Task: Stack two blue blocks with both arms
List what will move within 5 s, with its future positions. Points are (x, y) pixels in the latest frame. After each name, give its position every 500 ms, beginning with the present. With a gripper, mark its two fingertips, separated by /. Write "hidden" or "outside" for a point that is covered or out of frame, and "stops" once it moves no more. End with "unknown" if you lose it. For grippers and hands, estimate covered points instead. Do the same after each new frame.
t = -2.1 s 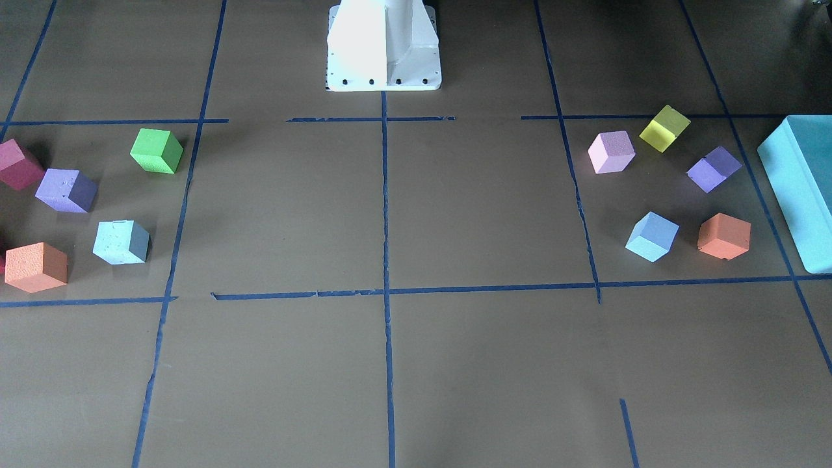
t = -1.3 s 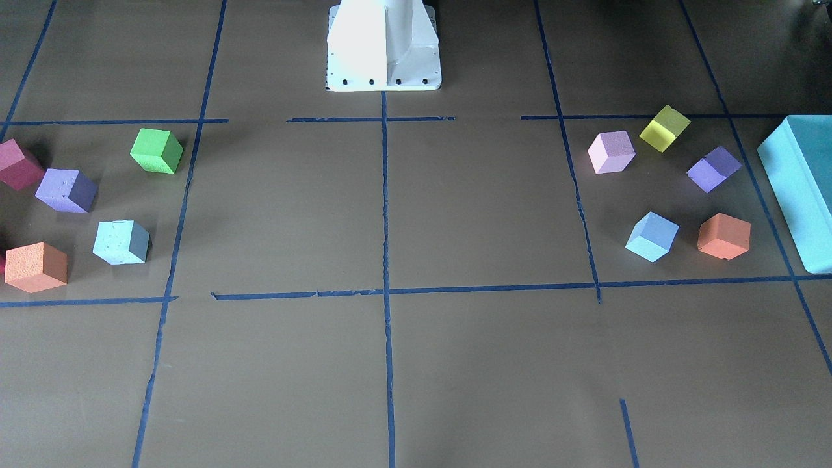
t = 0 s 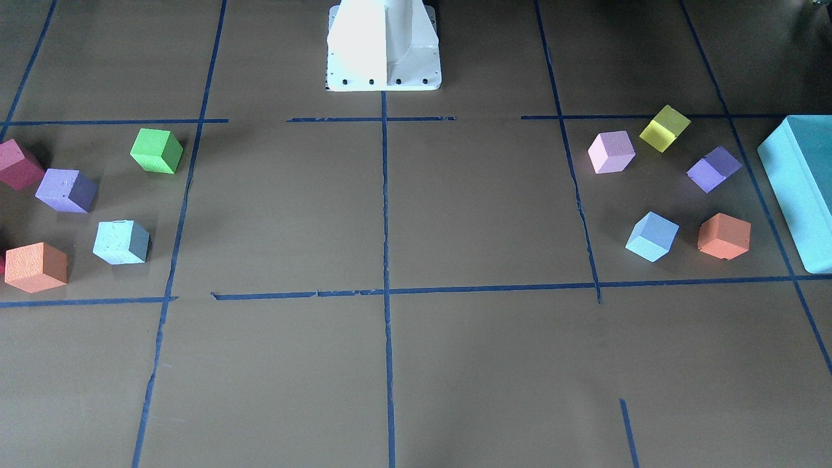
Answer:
light blue block: (121, 242) (121, 242) (121, 242) (121, 242) (121, 242) (121, 242) (121, 242) (121, 242) (118, 243) (142, 241) (235, 229)
robot's right gripper: outside outside outside (70, 213)/(14, 223) (109, 221)/(56, 228) (130, 224)/(78, 230) (144, 230)/(94, 236) (149, 238)/(99, 245) (139, 242)/(101, 246) (134, 239)/(101, 243) (214, 226)/(179, 230)

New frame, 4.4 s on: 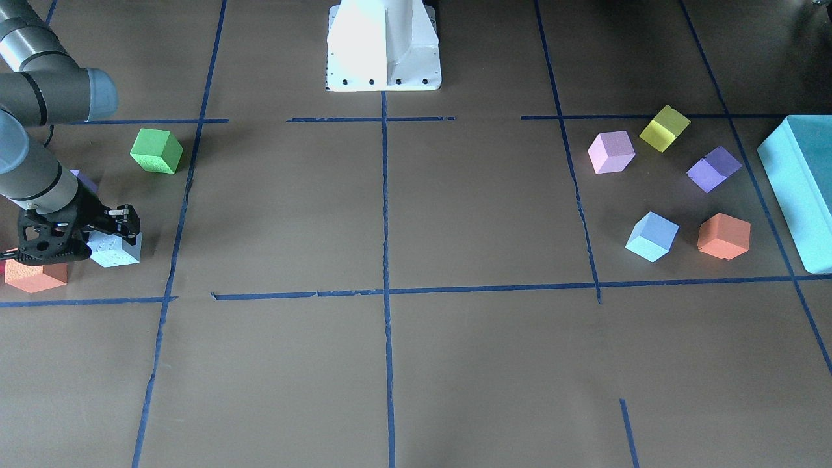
light blue block: (114, 244) (208, 233) (301, 221) (378, 213) (386, 217) (392, 221) stops
robot's left gripper: outside outside outside outside outside outside outside outside outside/(814, 132) (774, 178)/(721, 157) (709, 221)/(663, 202)
robot's right gripper: (133, 241)/(100, 246) (177, 231)/(141, 236) (321, 214)/(288, 216) (394, 211)/(365, 211) (402, 220)/(374, 222) (404, 221)/(375, 222) (414, 218)/(368, 218) (408, 181)/(356, 180) (320, 163)/(260, 166) (150, 194)/(78, 208) outside

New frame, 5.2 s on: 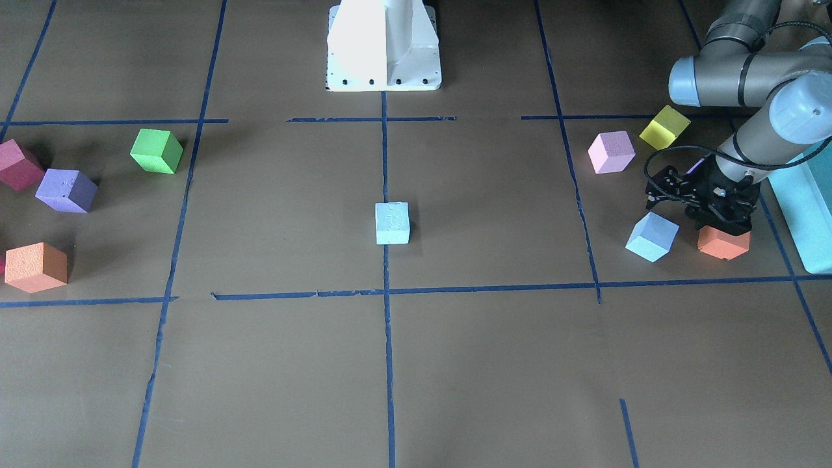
light blue block: (651, 237) (651, 237) (651, 237) (651, 237) (649, 236) (646, 219) (597, 212) (526, 202) (448, 191) (425, 197) (403, 203)
robot's left gripper: (694, 225)/(649, 207) (687, 237)/(643, 219) (678, 244)/(635, 226) (672, 244)/(630, 227) (661, 241)/(634, 229) (662, 222)/(635, 213) (625, 210)/(595, 203) (546, 198)/(516, 194) (457, 182)/(428, 179) (419, 191)/(391, 189) (405, 201)/(378, 202)

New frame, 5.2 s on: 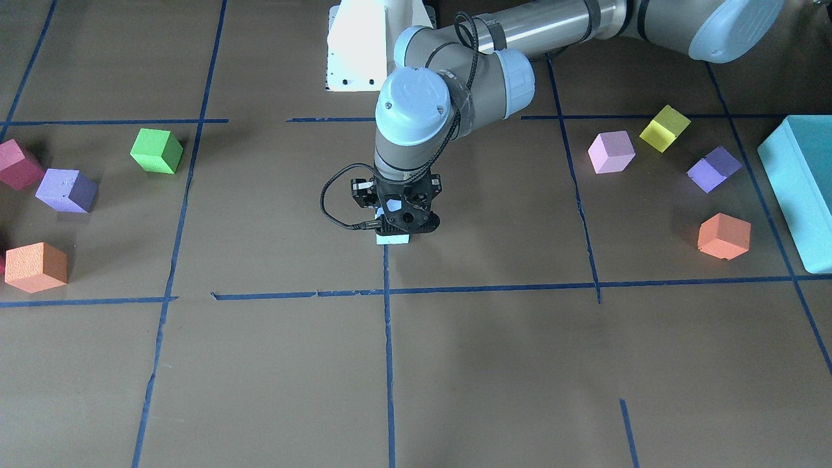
robot's left gripper: (404, 206)/(377, 207) (404, 206)/(377, 208) (402, 203)/(376, 204) (405, 204)/(379, 205) (405, 203)/(379, 205) (405, 203)/(378, 204) (416, 200)/(368, 203) (413, 197)/(365, 199) (436, 164)/(385, 166) (527, 142)/(474, 140) (671, 155)/(614, 150)

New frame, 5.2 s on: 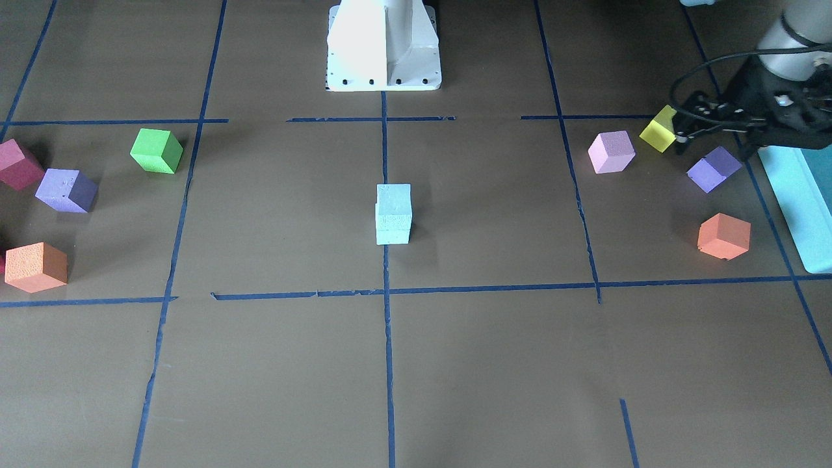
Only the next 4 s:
robot's left gripper: (738, 158)/(678, 152) outside/(828, 158) outside stops

